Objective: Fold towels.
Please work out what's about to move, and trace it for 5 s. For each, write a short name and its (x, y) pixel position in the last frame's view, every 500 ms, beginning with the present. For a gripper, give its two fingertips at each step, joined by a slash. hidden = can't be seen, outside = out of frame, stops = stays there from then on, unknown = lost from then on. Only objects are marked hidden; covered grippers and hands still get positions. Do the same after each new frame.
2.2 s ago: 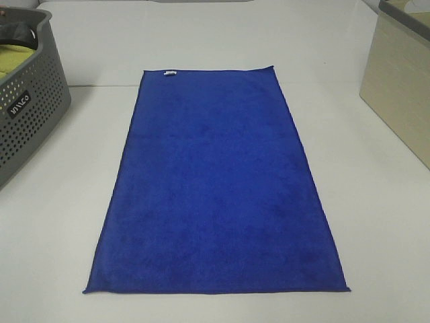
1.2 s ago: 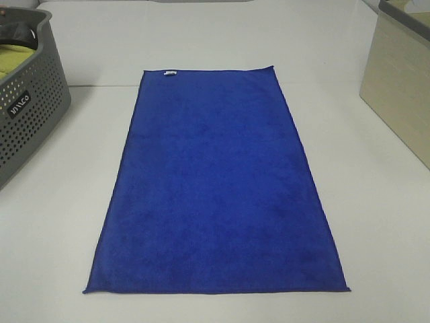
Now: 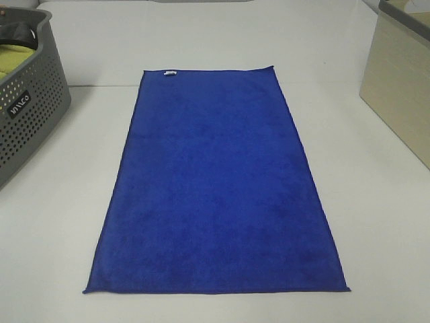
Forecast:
left gripper: outside outside outside outside outside outside (70, 212)/(34, 239) (83, 227)/(46, 250) (102, 247)/(63, 265) (110, 256)/(80, 270) (114, 260)/(96, 271)
right gripper: outside outside outside outside outside outside (370, 204)/(418, 215) (356, 221)/(400, 234) (336, 244)/(376, 258) (330, 255)/(360, 268) (328, 261)/(346, 271)

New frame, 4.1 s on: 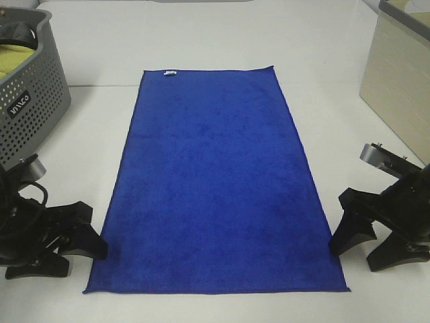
blue towel: (214, 185) (215, 188) (215, 191) (216, 195) (213, 215) (212, 207) (212, 174) (211, 153) (208, 138) (209, 133) (209, 134)
left gripper: (107, 252)/(68, 269) (111, 257)/(84, 270) (116, 261)/(100, 271) (117, 266)/(113, 273) (91, 294)/(86, 300) (89, 277)/(85, 281) (109, 188)/(107, 195) (128, 121)/(126, 126) (137, 81)/(135, 85) (141, 75)/(138, 79) (149, 82)/(138, 86)
right gripper: (331, 250)/(370, 265) (329, 256)/(356, 269) (327, 263)/(343, 272) (326, 271)/(331, 278) (341, 305)/(346, 311) (336, 271)/(341, 274) (314, 174)/(317, 180) (292, 111)/(295, 116) (273, 84)/(276, 87) (268, 83)/(272, 87) (259, 89)/(282, 96)

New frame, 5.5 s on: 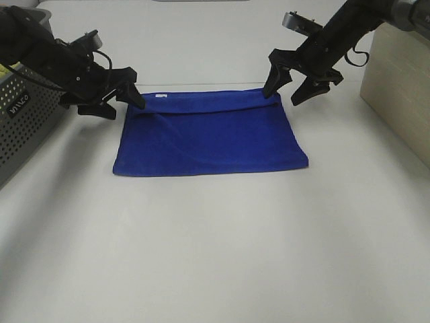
blue towel: (209, 134) (209, 134) (209, 134) (209, 134) (209, 134) (207, 141) (205, 155) (204, 160) (204, 137) (202, 130) (203, 133)
left gripper: (144, 106)/(115, 116) (129, 120)/(97, 131) (127, 148)/(93, 160) (133, 153)/(101, 165) (137, 154)/(122, 159) (131, 163)/(126, 165) (117, 181)/(112, 183) (108, 176)/(103, 179) (119, 124)/(115, 126) (124, 109)/(116, 113) (130, 116)/(108, 124)
right gripper: (265, 96)/(294, 103) (277, 110)/(309, 118) (285, 140)/(318, 148) (280, 148)/(312, 156) (278, 148)/(292, 153) (285, 158)/(289, 161) (297, 176)/(301, 178) (304, 170)/(307, 173) (292, 122)/(296, 124) (282, 112)/(290, 115) (277, 115)/(298, 120)

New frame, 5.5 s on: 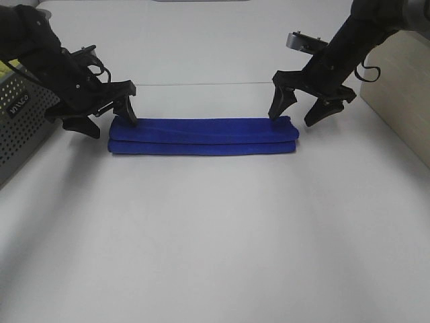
blue towel: (203, 137) (203, 137) (183, 132) (179, 129) (185, 128) (189, 129) (197, 130) stops
left gripper: (136, 123)/(99, 136) (140, 132)/(112, 141) (117, 109)/(105, 113) (134, 99)/(128, 100) (179, 97)/(172, 98) (212, 96)/(194, 100) (228, 84)/(203, 97) (183, 69)/(157, 83) (170, 69)/(145, 82) (159, 66)/(131, 76) (122, 57)/(89, 61)
right gripper: (271, 118)/(307, 124) (271, 118)/(307, 124) (271, 119)/(308, 125) (272, 121)/(308, 126) (272, 122)/(308, 128) (269, 122)/(305, 129) (263, 120)/(298, 130) (225, 75)/(250, 101) (196, 89)/(216, 120) (193, 94)/(213, 123) (216, 69)/(245, 90)

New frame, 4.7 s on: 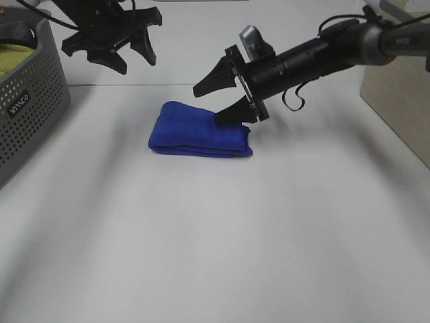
left gripper: (154, 64)/(125, 73) (106, 41)/(69, 42) (77, 12)/(34, 9) outside outside outside outside outside outside outside outside
right gripper: (194, 92)/(215, 120) (233, 62)/(267, 78) (294, 78)/(337, 82) (343, 127)/(391, 124) outside outside outside outside outside outside outside

